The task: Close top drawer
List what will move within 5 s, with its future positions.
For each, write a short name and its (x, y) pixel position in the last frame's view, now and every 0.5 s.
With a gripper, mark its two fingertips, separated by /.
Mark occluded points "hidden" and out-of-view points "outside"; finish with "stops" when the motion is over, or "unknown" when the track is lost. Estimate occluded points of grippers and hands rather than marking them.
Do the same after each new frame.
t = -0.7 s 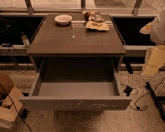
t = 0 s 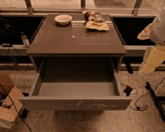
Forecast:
gray scratched drawer: (76, 84) (76, 84) (76, 84) (76, 84) (76, 84) (76, 83) (76, 82) (76, 81) (76, 78) (77, 75) (77, 72)
robot gripper: (138, 38)/(141, 74) (126, 59)/(129, 75) (117, 80)/(118, 82) (109, 94)/(110, 96) (105, 102)/(106, 104) (102, 105)/(104, 108) (99, 107)/(101, 109) (96, 108)/(98, 111) (96, 107)/(98, 110) (97, 103)/(99, 105) (98, 97)/(100, 99)

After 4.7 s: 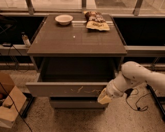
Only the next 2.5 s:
gray scratched drawer: (77, 75) (77, 71) (77, 68) (77, 65) stops
robot gripper: (98, 100)/(100, 103) (99, 95)/(101, 97) (100, 90)/(102, 92) (101, 85)/(103, 89) (102, 82)/(102, 90) (102, 80)/(102, 91)

